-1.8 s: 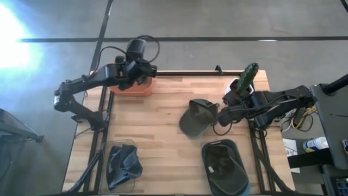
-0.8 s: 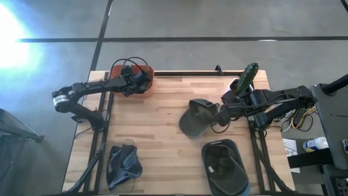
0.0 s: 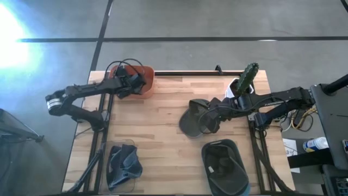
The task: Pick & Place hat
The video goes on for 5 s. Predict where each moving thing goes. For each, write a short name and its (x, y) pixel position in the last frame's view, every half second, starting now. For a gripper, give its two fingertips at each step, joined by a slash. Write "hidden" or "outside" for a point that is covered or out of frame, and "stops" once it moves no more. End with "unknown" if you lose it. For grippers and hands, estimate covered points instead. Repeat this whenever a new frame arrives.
robot's left gripper: (129, 77)/(130, 77) (127, 80)/(129, 79) (134, 68)/(139, 67) (152, 83)/(157, 84) (155, 94)/(159, 96) (156, 98)/(160, 100) (156, 99)/(160, 101) (139, 100)/(143, 101) stops
robot's right gripper: (208, 120)/(212, 115) (205, 116)/(209, 110) (203, 113)/(206, 107) (212, 131)/(210, 124) (210, 132)/(207, 127) (207, 128)/(204, 123) (193, 119)/(190, 114) (185, 115)/(183, 111) (186, 116)/(183, 111) (192, 119)/(189, 116) (188, 112)/(188, 112)

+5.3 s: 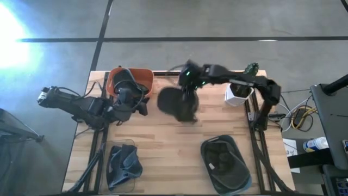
olive green baseball cap: (178, 103) (177, 96) (175, 89) (174, 84) (171, 84) (170, 87) (159, 84) (129, 73) (127, 74) (135, 76) (139, 76)
robot's left gripper: (144, 95)/(148, 97) (139, 86)/(143, 86) (148, 81)/(151, 81) (146, 81)/(149, 82) (150, 81)/(154, 81) (156, 80)/(157, 81) (146, 79)/(146, 79) (114, 73)/(115, 73) (117, 78)/(117, 78) (127, 73)/(127, 73) (132, 73)/(133, 73)
robot's right gripper: (180, 91)/(180, 91) (187, 71)/(187, 71) (183, 74)/(183, 74) (185, 73)/(185, 73) (183, 73)/(183, 73) (181, 74)/(181, 74) (183, 78)/(185, 76) (188, 72)/(193, 68) (187, 73)/(192, 69) (186, 75)/(191, 71) (188, 79)/(193, 75)

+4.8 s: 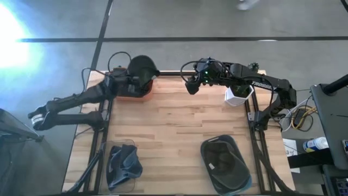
olive green baseball cap: (141, 75) (137, 79) (133, 82) stops
robot's left gripper: (133, 73)/(134, 73) (128, 78)/(128, 78) (118, 81)/(119, 81) (122, 87)/(123, 87) (118, 79)/(123, 78) (135, 76)/(135, 79) (139, 91)/(136, 93) (132, 85)/(131, 88) (131, 84)/(130, 88) (131, 84)/(130, 88) (131, 87)/(130, 90)
robot's right gripper: (188, 78)/(193, 74) (188, 79)/(193, 75) (188, 79)/(193, 75) (189, 81)/(194, 77) (187, 86)/(192, 82) (192, 86)/(194, 80) (208, 95)/(211, 90) (222, 104)/(223, 98) (224, 105)/(223, 100) (221, 111)/(220, 107) (219, 117)/(218, 113)

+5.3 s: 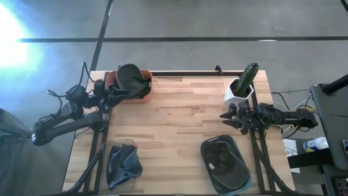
robot's left gripper: (131, 91)/(130, 95) (136, 113)/(133, 117) (136, 122)/(135, 125) (136, 121)/(135, 125) (136, 121)/(135, 125) (136, 120)/(135, 124) (138, 114)/(137, 120) stops
robot's right gripper: (222, 121)/(220, 117) (223, 126)/(220, 121) (223, 126)/(220, 121) (222, 121)/(220, 115) (226, 97)/(231, 91) (226, 97)/(230, 91) (226, 97)/(230, 91) (226, 97)/(230, 91) (226, 97)/(230, 91) (226, 97)/(230, 91) (225, 100)/(230, 94)

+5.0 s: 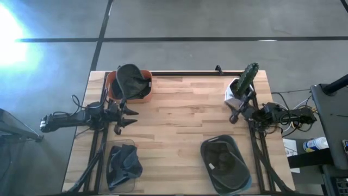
robot's right gripper: (225, 100)/(230, 94) (228, 125)/(226, 116) (223, 122)/(221, 114) stops

